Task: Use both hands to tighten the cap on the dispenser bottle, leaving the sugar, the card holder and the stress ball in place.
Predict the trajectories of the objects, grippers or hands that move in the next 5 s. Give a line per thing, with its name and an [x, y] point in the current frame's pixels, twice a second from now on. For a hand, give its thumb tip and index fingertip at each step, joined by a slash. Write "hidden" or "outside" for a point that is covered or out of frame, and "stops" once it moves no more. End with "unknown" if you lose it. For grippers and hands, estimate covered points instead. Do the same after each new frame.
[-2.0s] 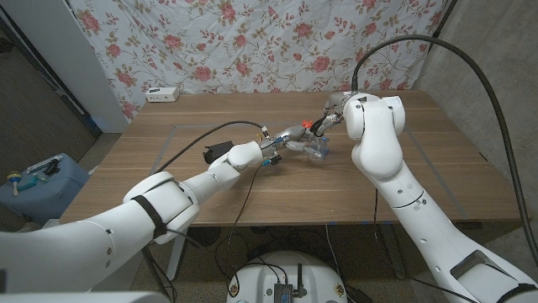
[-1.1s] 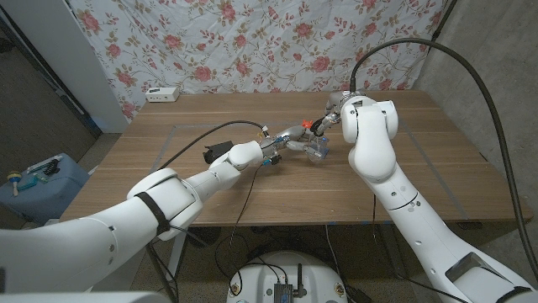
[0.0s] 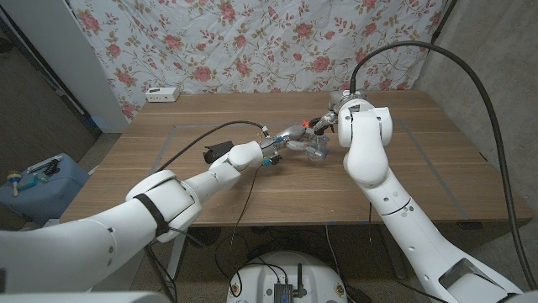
right robot hand: [314, 130]/[323, 120] [312, 127]/[322, 120] [311, 125]/[321, 121] [311, 124]/[322, 122] [310, 123]/[322, 124] [309, 121]/[322, 124] [310, 119]/[322, 125] [310, 117]/[322, 125] [307, 116]/[323, 123] [307, 113]/[324, 119] [312, 113]/[327, 111]

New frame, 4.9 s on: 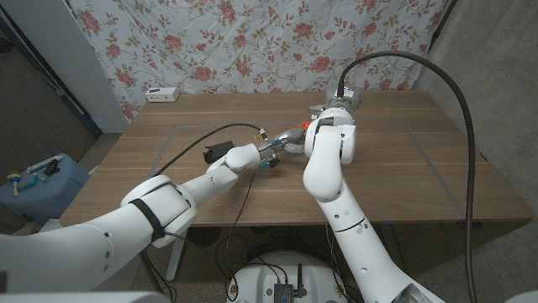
right robot hand: [310, 112]/[326, 113] [319, 115]/[330, 106] [323, 120]/[331, 105] [327, 123]/[330, 106] [330, 126]/[326, 107] [330, 128]/[321, 109] [327, 129]/[318, 111] [325, 130]/[315, 113] [324, 132]/[313, 117] [324, 135]/[313, 123] [323, 135]/[315, 124]

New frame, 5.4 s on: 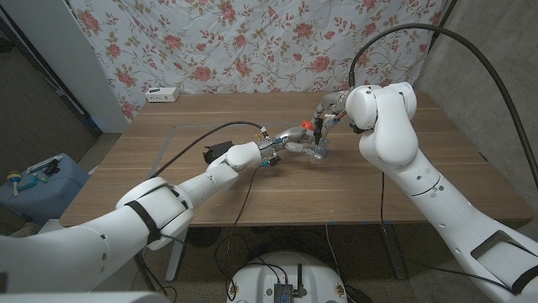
right robot hand: [322, 136]/[315, 125] [319, 136]/[315, 123] [315, 136]/[316, 121] [311, 134]/[316, 120] [309, 132]/[317, 120] [307, 130]/[317, 120] [306, 129]/[317, 120] [305, 127]/[317, 120] [305, 125]/[317, 121] stops

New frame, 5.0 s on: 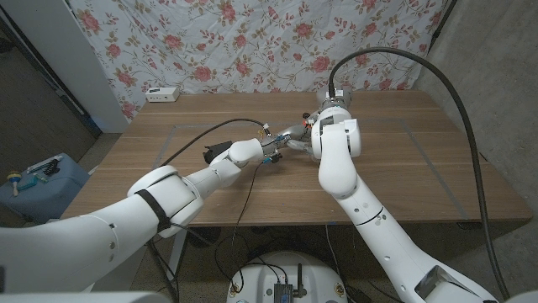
right robot hand: [305, 121]/[318, 121] [305, 120]/[318, 122] [305, 119]/[318, 122] [304, 119]/[319, 122] [308, 117]/[320, 123] [310, 117]/[322, 123] [307, 116]/[322, 120] [306, 111]/[324, 113] [313, 110]/[327, 107] [316, 114]/[329, 103] [321, 118]/[329, 103]

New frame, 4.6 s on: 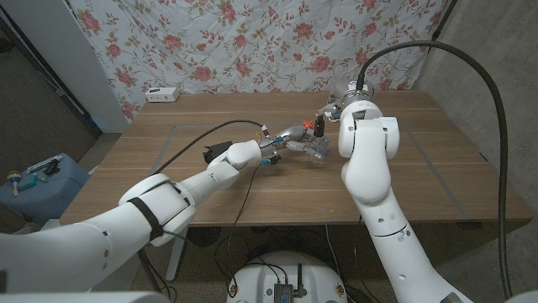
right robot hand: [317, 114]/[330, 102] [322, 119]/[328, 103] [326, 123]/[326, 105] [328, 124]/[321, 106] [327, 124]/[317, 107] [327, 126]/[315, 111] [327, 129]/[316, 113] [328, 131]/[317, 114] [325, 131]/[317, 114] [320, 129]/[316, 115] [313, 129]/[317, 115]

